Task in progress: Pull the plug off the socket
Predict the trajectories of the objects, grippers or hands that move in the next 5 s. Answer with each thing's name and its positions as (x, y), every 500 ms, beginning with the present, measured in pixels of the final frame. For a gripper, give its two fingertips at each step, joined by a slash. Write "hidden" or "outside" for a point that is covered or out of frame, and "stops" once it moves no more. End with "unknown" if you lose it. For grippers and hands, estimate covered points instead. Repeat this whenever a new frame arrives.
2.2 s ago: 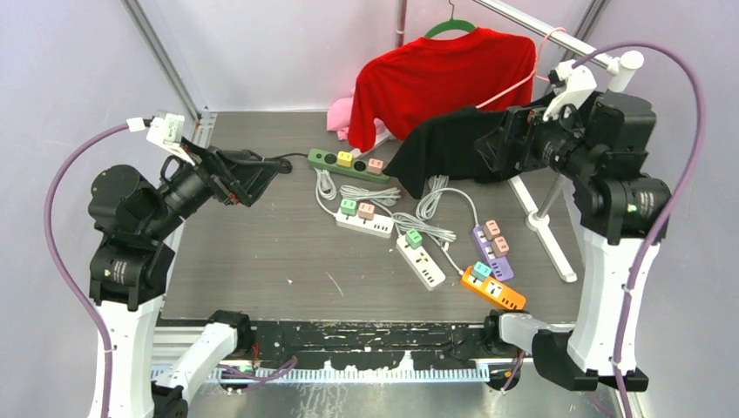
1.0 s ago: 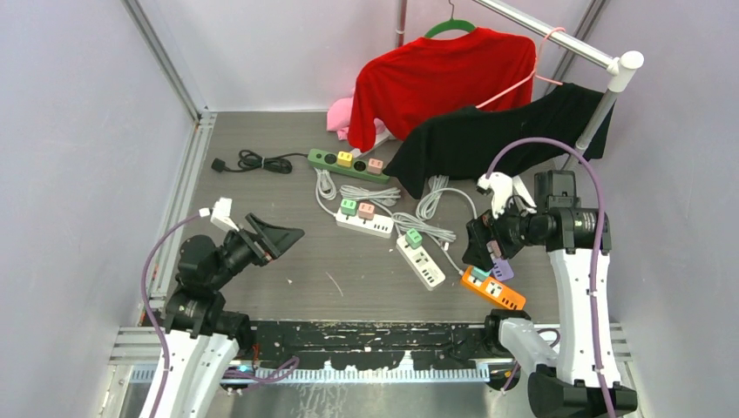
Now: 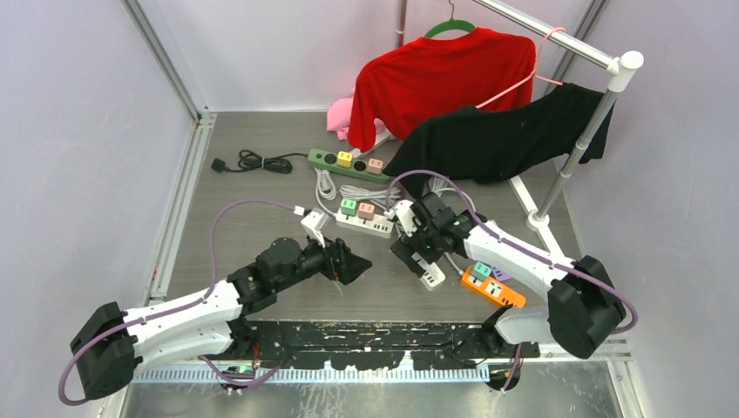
white power strip: (420, 261) (420, 260) (423, 269) (423, 278) (423, 286) (423, 289) (424, 289) (424, 287) (425, 285) (422, 284) (413, 284)
white power strip with green and pink plugs: (365, 222) (365, 222) (358, 227) (352, 232) (347, 237) (345, 239) stops
orange power strip with teal plug: (493, 288) (493, 288) (494, 288) (498, 290) (503, 292) stops
robot's left gripper: (351, 250)/(371, 261) (345, 249)/(363, 261) (344, 254)/(362, 268) (342, 260)/(359, 278) (348, 266)/(362, 285) (379, 258)/(389, 285) (400, 259)/(403, 294) (405, 265)/(407, 292) (409, 273)/(410, 280) (406, 275)/(408, 283) (387, 278)/(391, 285)
robot's right gripper: (412, 268)/(432, 244) (414, 268)/(428, 253) (419, 277)/(426, 260) (421, 300)/(420, 282) (427, 295)/(429, 270) (430, 287)/(431, 260) (427, 275)/(430, 252) (429, 267)/(434, 246) (429, 267)/(434, 246) (430, 272)/(434, 248) (438, 295)/(433, 261)

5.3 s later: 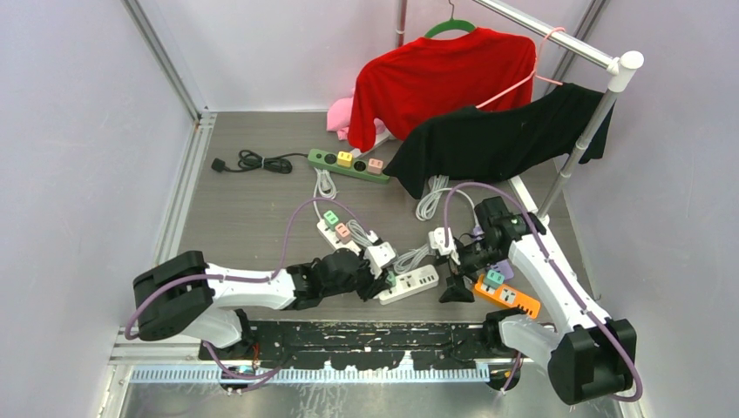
green cube plug: (389, 279) (393, 279) (396, 279) (397, 278) (397, 276) (397, 273) (396, 270) (400, 272) (398, 269) stops
robot's left gripper: (387, 276)/(391, 283) (392, 274)/(396, 281) (398, 276)/(401, 284) (398, 273)/(401, 281) (400, 272)/(403, 280) (402, 267)/(405, 274) (393, 258)/(396, 265) (397, 260)/(400, 268) stops
robot's right gripper: (439, 299)/(432, 266) (431, 301)/(423, 267) (429, 298)/(423, 265) (429, 298)/(422, 268) (428, 293)/(424, 274) (429, 291)/(424, 272) (422, 286)/(418, 267) (425, 290)/(421, 272) stops

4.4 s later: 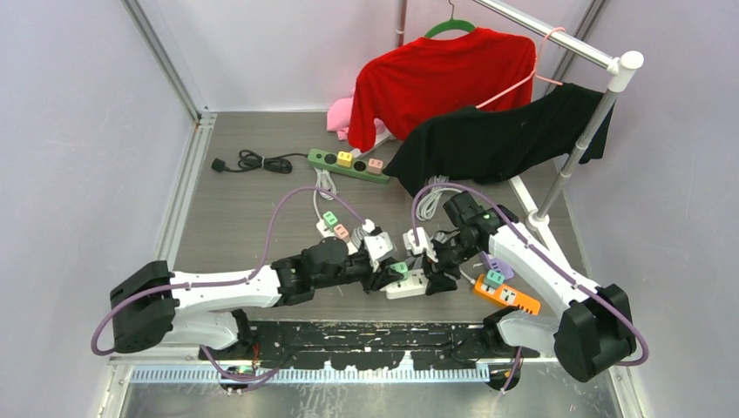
white power strip: (415, 283) (414, 280) (414, 280) (414, 281) (413, 278) (420, 281) (422, 283) (421, 284) (421, 284) (426, 285) (434, 287)
robot's left gripper: (399, 264)/(403, 273) (400, 262)/(404, 270) (399, 258)/(403, 266) (397, 256)/(402, 264) (397, 257)/(401, 264) (383, 254)/(396, 278) (368, 261)/(380, 292) (392, 266)/(401, 299) (403, 280)/(406, 295) (409, 281)/(413, 297) (416, 284)/(419, 299)

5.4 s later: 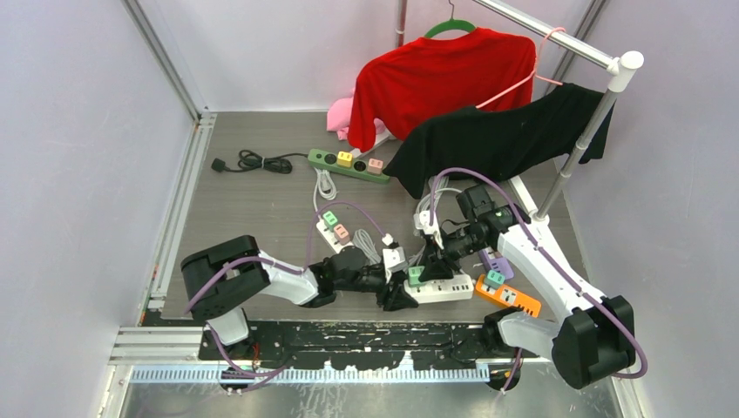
green cube plug: (417, 276) (420, 266) (423, 259) (423, 261) (420, 265) (417, 268) (393, 257) (333, 223) (263, 217) (259, 217) (256, 218)
white power strip: (440, 289) (430, 285) (422, 281) stops
robot's left gripper: (415, 287)/(418, 302) (408, 285)/(412, 298) (401, 276)/(407, 290) (392, 268)/(404, 293) (408, 267)/(417, 287) (419, 271)/(423, 278) (411, 269)/(414, 274) (333, 230)/(339, 230) (264, 225)/(270, 220) (251, 227)/(261, 201) (242, 227)/(254, 200)
robot's right gripper: (419, 278)/(417, 269) (421, 270)/(421, 261) (425, 261)/(427, 253) (424, 262)/(425, 254) (420, 266)/(420, 259) (420, 271)/(420, 263) (422, 277)/(421, 254) (423, 268)/(429, 242) stops

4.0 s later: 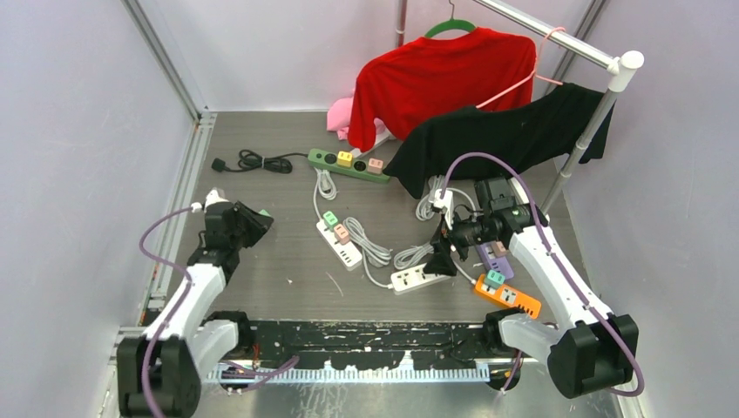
white power strip: (423, 277) (423, 277) (423, 277) (423, 277) (423, 277) (423, 277) (423, 277) (419, 275) (398, 252) (364, 213) (329, 174)
robot's left gripper: (264, 226)/(269, 220) (250, 227)/(261, 201) (242, 227)/(254, 200) (315, 246)/(330, 242) (375, 264)/(399, 289) (385, 268)/(403, 295) (393, 276)/(405, 293) (394, 277)/(404, 292) (379, 270)/(390, 285) (358, 244)/(371, 258) (311, 199)/(329, 209)
robot's right gripper: (424, 269)/(430, 244) (423, 270)/(430, 244) (425, 270)/(431, 244) (431, 268)/(439, 242) (436, 263)/(445, 238) stops

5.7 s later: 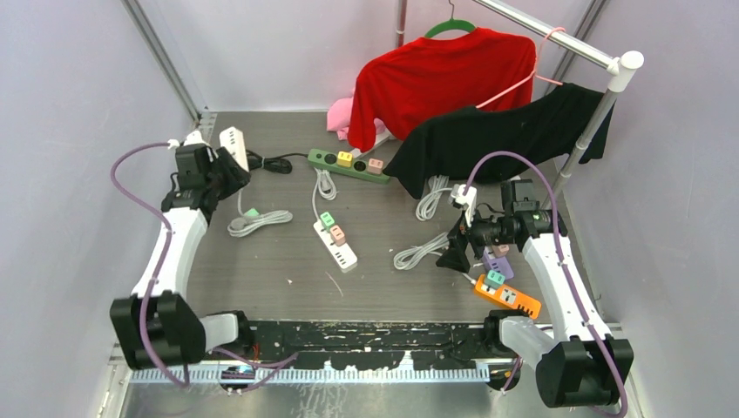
white power strip: (234, 156) (226, 176) (211, 197) (209, 212) stops
robot's left gripper: (233, 184)/(248, 175) (231, 201)/(243, 189) (219, 220)/(243, 196) (231, 219)/(255, 196) (301, 235)/(321, 230) (315, 241)/(332, 232) (321, 253)/(356, 248) (316, 240)/(353, 236) (309, 238)/(343, 231) (322, 243)/(354, 239) (333, 254)/(345, 253)

